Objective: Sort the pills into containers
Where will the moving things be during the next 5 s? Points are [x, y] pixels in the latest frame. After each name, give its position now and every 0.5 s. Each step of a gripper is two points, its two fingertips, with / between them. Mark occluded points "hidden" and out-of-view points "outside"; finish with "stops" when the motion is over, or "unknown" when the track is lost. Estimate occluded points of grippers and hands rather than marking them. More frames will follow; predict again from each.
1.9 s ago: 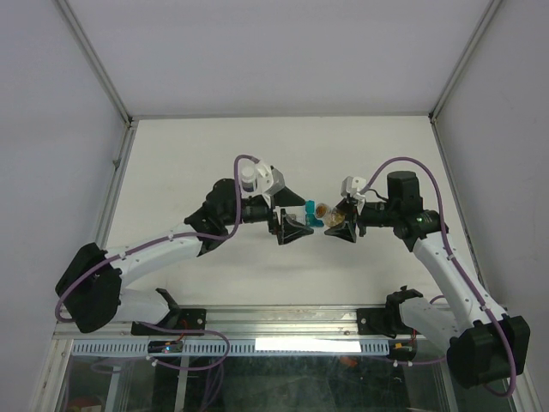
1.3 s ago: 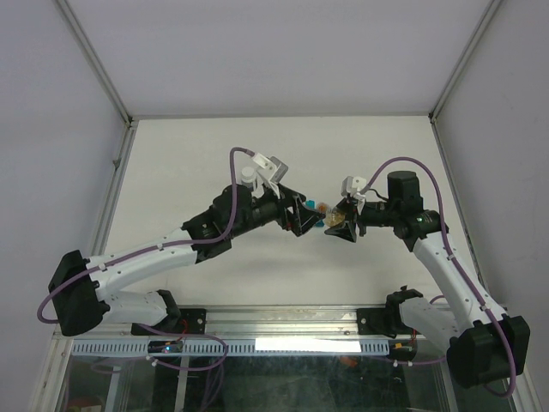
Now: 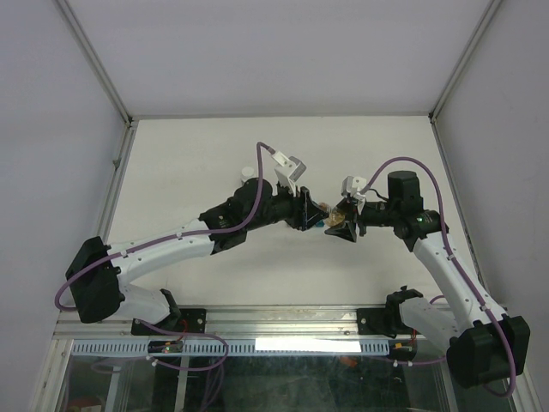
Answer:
robot's left gripper: [320, 208]/[328, 214] [318, 207]/[324, 212] [320, 211]/[325, 217] [319, 209]/[325, 214] [321, 208]/[329, 213] [326, 211]/[331, 218] [328, 215]/[328, 227] [332, 211]/[329, 236] [321, 202]/[324, 236] [298, 205]/[309, 227] [310, 201]/[328, 213]

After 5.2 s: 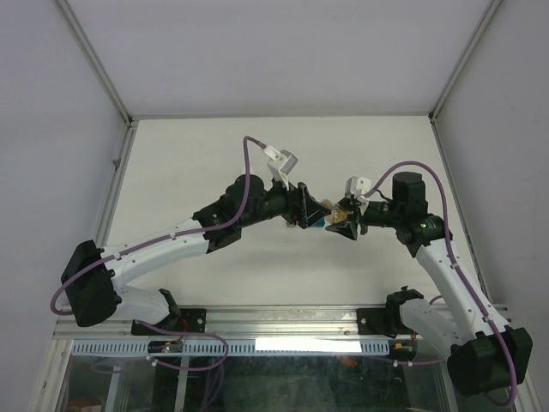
robot's left gripper: [315, 200]/[331, 210] [323, 204]/[332, 210] [326, 204]/[334, 209] [329, 210]/[333, 220] [335, 202]/[332, 229] [302, 197]/[310, 231] [306, 214]/[323, 228] [320, 206]/[338, 215] [324, 207]/[338, 215] [320, 207]/[338, 216] [320, 209]/[335, 216]

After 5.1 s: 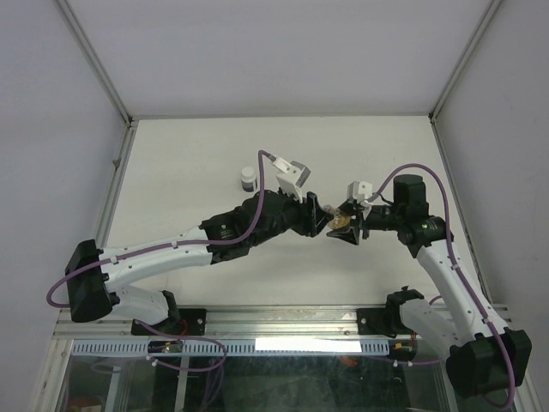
robot's left gripper: [320, 208]/[333, 215] [323, 209]/[332, 215] [330, 212]/[334, 224] [329, 195]/[333, 231] [298, 208]/[311, 232] [312, 202]/[332, 215] [323, 209]/[334, 217] [331, 214]/[333, 226] [327, 197]/[327, 232] [303, 216]/[320, 234] [315, 203]/[336, 216]

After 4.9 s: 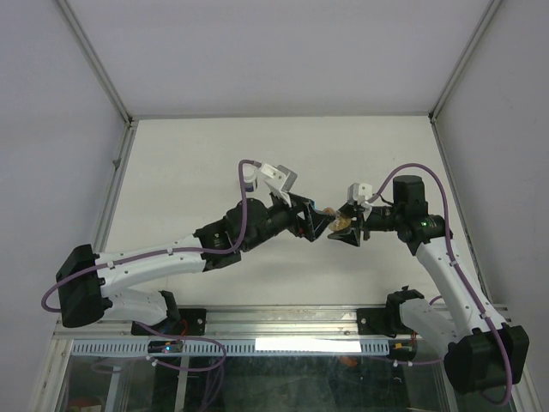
robot's left gripper: [314, 202]/[335, 215] [326, 210]/[336, 216] [332, 213]/[333, 225] [320, 194]/[327, 229] [296, 207]/[306, 229] [299, 213]/[316, 232] [308, 206]/[331, 227] [319, 206]/[342, 223] [330, 212]/[338, 218] [331, 213]/[331, 229] [307, 208]/[316, 241]

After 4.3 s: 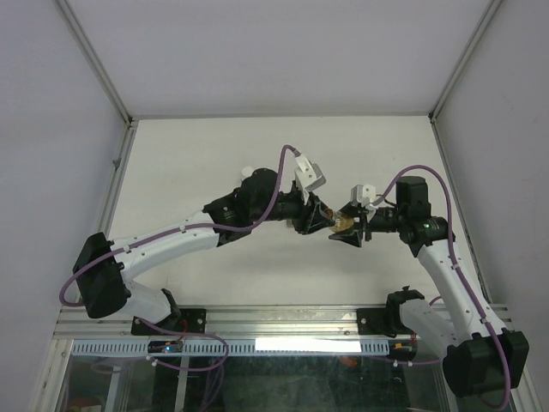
robot's left gripper: [330, 213]/[334, 222] [318, 205]/[322, 241] [301, 210]/[317, 225] [318, 209]/[334, 219] [327, 214]/[336, 221] [331, 218]/[332, 233] [318, 210]/[319, 249] [309, 195]/[324, 211] [311, 203]/[332, 223] [297, 201]/[312, 218] [300, 203]/[314, 220]

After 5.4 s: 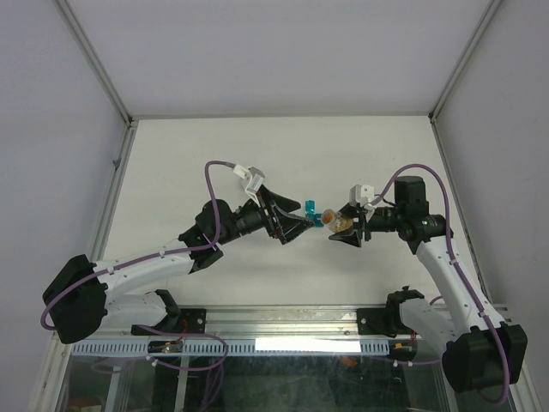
robot's left gripper: [300, 204]/[314, 221] [300, 205]/[314, 221] [300, 205]/[314, 221] [298, 206]/[313, 222] [299, 205]/[313, 222] [313, 198]/[328, 210] [324, 212]/[336, 222] [329, 214]/[334, 223] [305, 194]/[319, 223] [315, 206]/[331, 220] [326, 210]/[337, 220]

